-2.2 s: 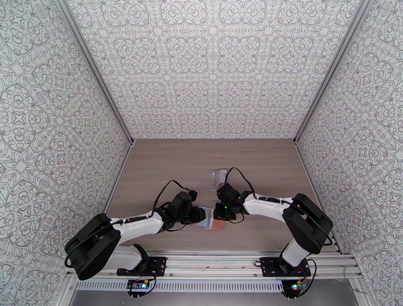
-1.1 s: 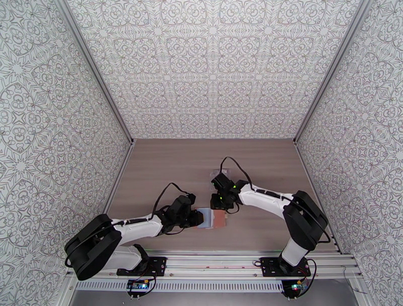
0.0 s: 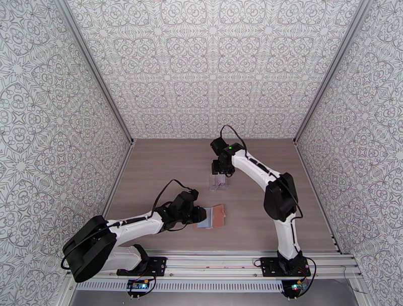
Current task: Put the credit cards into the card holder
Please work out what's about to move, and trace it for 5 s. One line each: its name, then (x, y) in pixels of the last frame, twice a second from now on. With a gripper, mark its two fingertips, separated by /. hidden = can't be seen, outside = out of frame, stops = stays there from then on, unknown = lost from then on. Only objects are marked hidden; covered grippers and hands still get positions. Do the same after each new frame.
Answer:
white patterned credit card: (222, 177) (222, 177) (222, 177) (222, 178) (222, 177) (222, 176) (222, 175) (218, 180) (213, 185) (212, 188) (211, 194)
left gripper: (206, 217)/(206, 215) (205, 217)/(205, 215) (205, 217)/(205, 215) (205, 217)/(205, 215) (204, 214)/(203, 212) (201, 209)/(200, 208) (198, 205)/(197, 203) (201, 197)/(201, 197) (207, 192)/(206, 194) (208, 192)/(207, 195) (207, 196)/(207, 198)
right gripper: (216, 174)/(222, 174) (218, 177)/(225, 176) (219, 178)/(225, 177) (221, 177)/(224, 177) (222, 176)/(224, 176) (222, 175)/(224, 175) (222, 174)/(224, 174) (220, 180)/(221, 181) (216, 184)/(217, 185) (215, 189)/(217, 188) (214, 195)/(218, 192)

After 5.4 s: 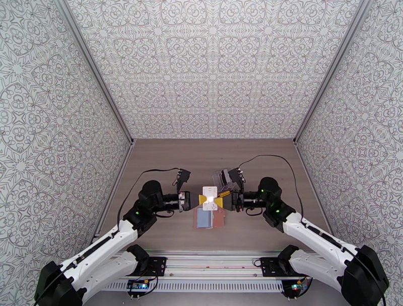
white patterned credit card: (210, 198) (210, 199) (211, 200) (210, 205) (211, 215) (215, 217) stops
left gripper: (207, 199)/(206, 201) (207, 200)/(207, 201) (206, 200)/(205, 202) (199, 206)/(198, 208) (195, 216)/(195, 216) (198, 218)/(198, 217) stops
right gripper: (213, 201)/(219, 196) (214, 200)/(219, 196) (214, 200)/(217, 198) (213, 205)/(214, 205) (213, 213)/(214, 214) (217, 215)/(218, 216) (215, 213)/(216, 213) stops

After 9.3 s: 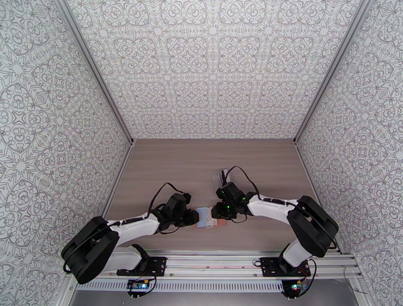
right gripper: (212, 214)/(215, 215) (212, 214)/(214, 215) (210, 214)/(213, 215) (208, 214)/(210, 215) stops

